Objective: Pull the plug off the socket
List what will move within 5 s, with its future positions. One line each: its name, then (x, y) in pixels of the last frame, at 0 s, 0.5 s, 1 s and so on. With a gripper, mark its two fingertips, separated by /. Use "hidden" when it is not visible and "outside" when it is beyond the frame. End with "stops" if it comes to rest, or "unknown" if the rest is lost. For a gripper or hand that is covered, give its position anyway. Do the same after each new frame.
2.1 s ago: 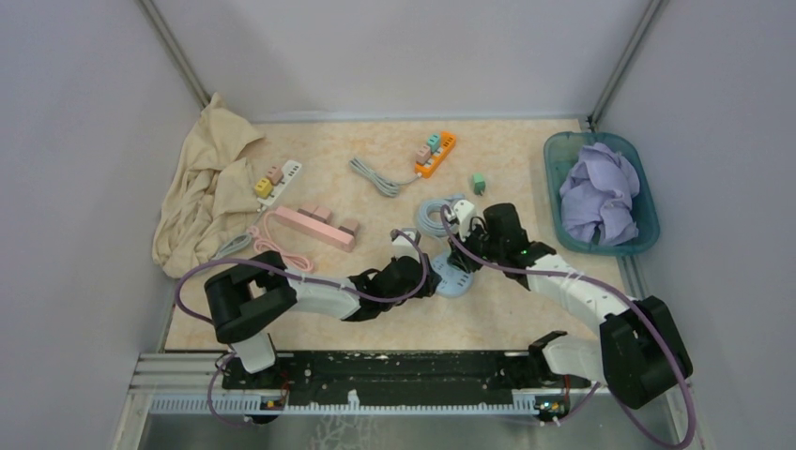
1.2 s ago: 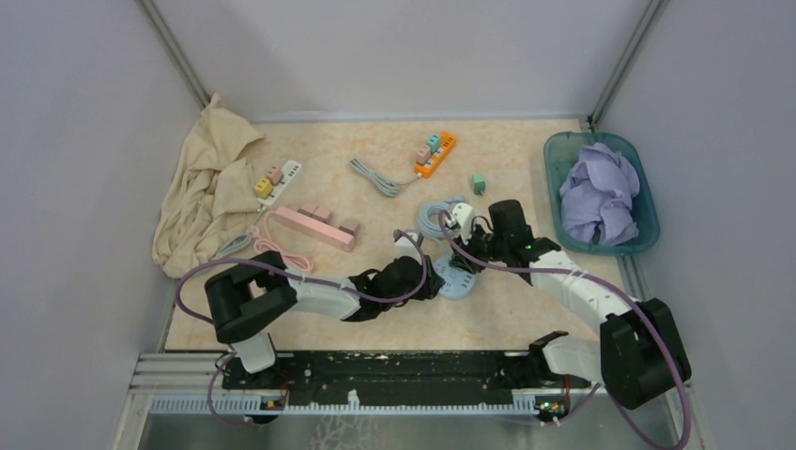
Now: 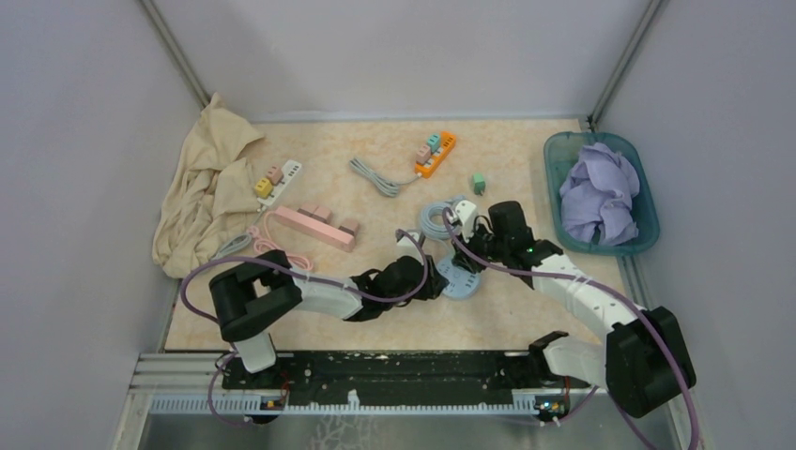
robot's left gripper: (436, 282)/(446, 283) (438, 281)/(448, 283) (439, 281)/(449, 283) (440, 282)/(450, 283) (441, 282)/(452, 283) (445, 285)/(455, 287) (437, 289)/(447, 292) (425, 291)/(437, 296) (451, 289)/(456, 292) (458, 288)/(461, 290) (458, 291)/(460, 293)
robot's right gripper: (452, 259)/(458, 252) (451, 262)/(455, 254) (455, 258)/(461, 251) (448, 262)/(451, 254) (453, 259)/(459, 252) (443, 256)/(444, 255) (454, 261)/(467, 238) (470, 264)/(475, 254) (463, 266)/(467, 258) stops

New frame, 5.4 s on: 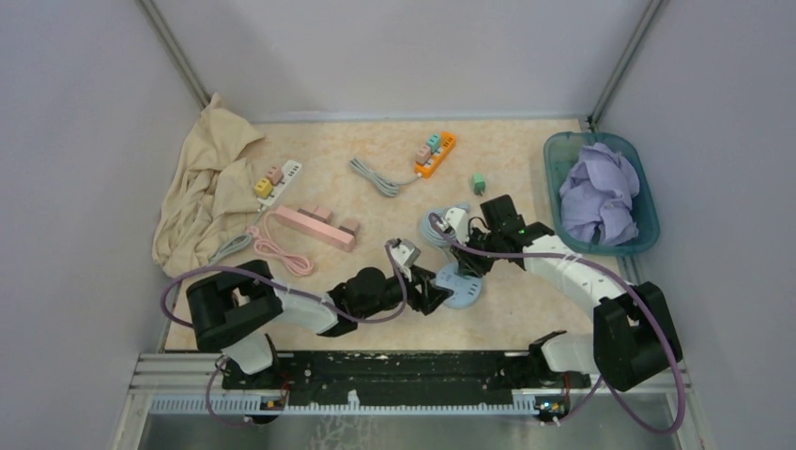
green plug: hidden (461, 272) (459, 274) (457, 276) (449, 274) (451, 269) (442, 270) hidden (486, 199) stops
robot's left gripper: (435, 273)/(452, 289) (417, 272)/(435, 277) (433, 293)/(444, 287) (441, 294)/(446, 290) (433, 293)/(437, 289) (430, 290)/(434, 286) (430, 290)/(434, 286) (431, 290)/(436, 287) stops
robot's right gripper: (460, 271)/(463, 264) (457, 272)/(460, 264) (453, 274)/(455, 266) (453, 276)/(456, 269) (446, 278)/(448, 271) (447, 268)/(450, 260) (441, 271)/(443, 264) (480, 208)/(488, 206) (483, 195)/(493, 194) (475, 193)/(498, 192) (447, 218)/(460, 202)

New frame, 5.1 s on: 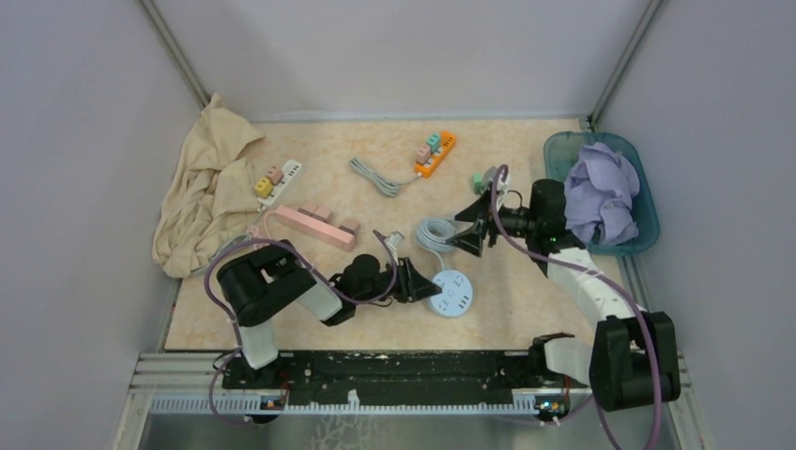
round light-blue socket: (450, 293) (447, 296) (443, 298) (432, 298) (425, 297) (423, 297) (423, 299) (425, 300) (436, 293) (447, 286) (489, 257)
robot's left gripper: (435, 289)/(441, 290) (433, 289)/(439, 291) (431, 289)/(436, 293) (421, 287)/(426, 294) (417, 285)/(423, 294) (417, 286)/(422, 293) (416, 286)/(421, 294) (418, 288)/(423, 295) (419, 291)/(423, 298) (408, 266)/(422, 284) (393, 269)/(410, 287)
robot's right gripper: (446, 239)/(455, 217) (449, 264)/(450, 236) (442, 274)/(442, 251) (439, 286)/(437, 264) (439, 296)/(435, 275) (437, 295)/(434, 273) (438, 297)/(435, 274) (435, 298)/(433, 275) (436, 291)/(436, 286) (449, 279)/(449, 272) (504, 247)/(507, 242)

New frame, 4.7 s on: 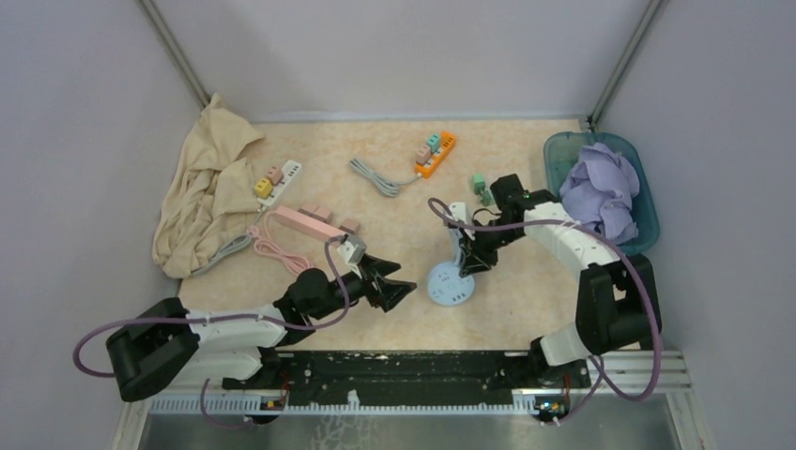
round light-blue socket: (450, 283) (511, 243) (515, 220) (501, 224) (487, 236) stops
robot's left gripper: (401, 266)/(416, 284) (392, 269)/(409, 287) (389, 269)/(406, 287) (392, 245)/(412, 256) (401, 189)/(422, 181) (418, 173)/(439, 162) (434, 174)/(454, 160) (404, 200)/(435, 203) (356, 208)/(385, 208) (394, 160)/(416, 175) (410, 156)/(429, 170)
robot's right gripper: (461, 271)/(461, 264) (518, 232)/(522, 227) (521, 201)/(524, 196) (521, 213)/(532, 200) (516, 198)/(534, 182) (485, 225)/(501, 207) (486, 221)/(502, 202) stops

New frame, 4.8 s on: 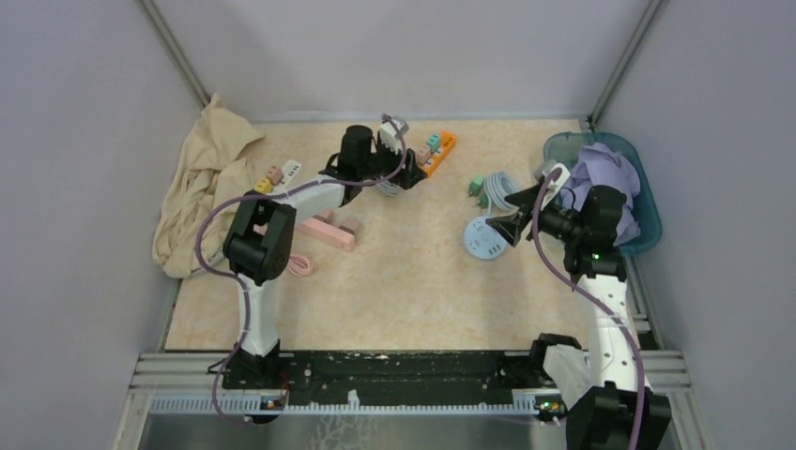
orange power strip: (435, 154) (435, 154) (435, 154) (436, 154) (434, 163) (441, 194) (438, 256) (437, 297) stops
robot's left gripper: (406, 160)/(425, 173) (409, 150)/(431, 163) (414, 161)/(437, 174) (420, 163)/(432, 171) (418, 168)/(430, 177) (414, 185)/(424, 199) (411, 263)/(413, 283) (410, 292)/(411, 311) (412, 282)/(418, 314) (402, 259)/(414, 297) (380, 262)/(399, 292)
robot's right gripper: (487, 217)/(505, 197) (487, 217)/(505, 197) (487, 218)/(505, 197) (487, 218)/(505, 197) (487, 218)/(505, 198) (487, 219)/(504, 198) (483, 225)/(498, 203) (479, 251)/(485, 222) (472, 264)/(476, 235) (467, 269)/(470, 239) (454, 283)/(453, 253)

